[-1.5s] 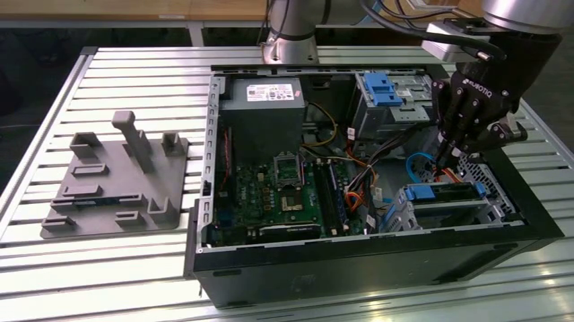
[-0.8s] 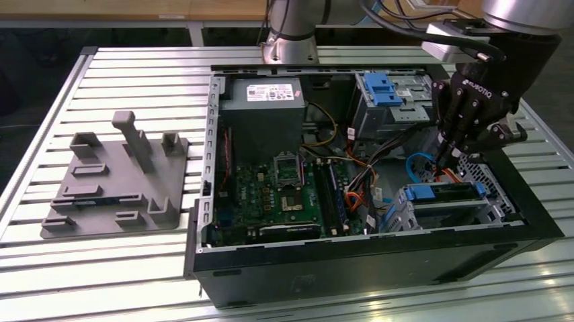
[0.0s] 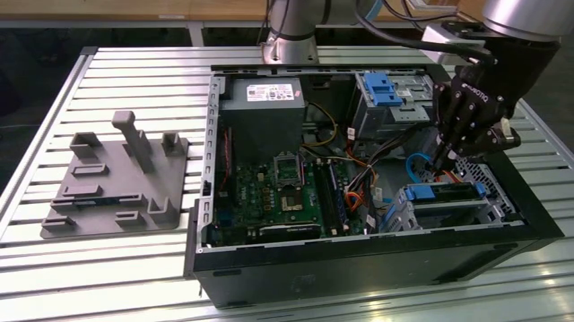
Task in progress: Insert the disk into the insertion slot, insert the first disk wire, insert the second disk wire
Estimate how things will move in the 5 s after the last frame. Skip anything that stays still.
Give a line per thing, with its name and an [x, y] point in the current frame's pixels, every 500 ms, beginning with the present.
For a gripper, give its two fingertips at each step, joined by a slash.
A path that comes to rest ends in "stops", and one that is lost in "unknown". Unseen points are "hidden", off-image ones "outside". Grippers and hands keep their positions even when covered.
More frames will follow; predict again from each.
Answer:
gripper: [438, 167]/[440, 170] [441, 165]/[443, 169] [446, 166]/[448, 169] [445, 168]/[448, 171] [446, 171]/[448, 174] [446, 171]/[448, 175] [446, 171]/[448, 175] [446, 171]/[448, 175] [446, 173]/[448, 176] [447, 175]/[449, 179] [448, 177]/[450, 181]

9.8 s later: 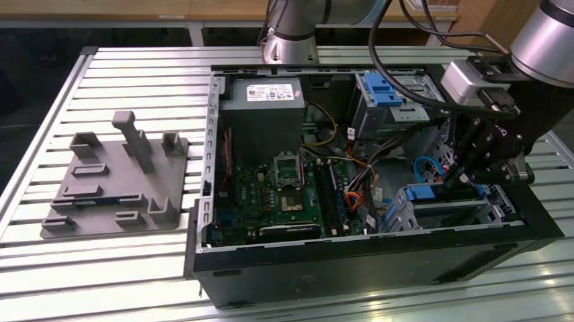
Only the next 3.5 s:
gripper: [450, 187]/[452, 190] [450, 188]/[452, 191] [448, 189]/[451, 193] [449, 190]/[451, 194] [449, 183]/[456, 195] [453, 174]/[462, 190] [459, 166]/[469, 182] [466, 157]/[477, 174]

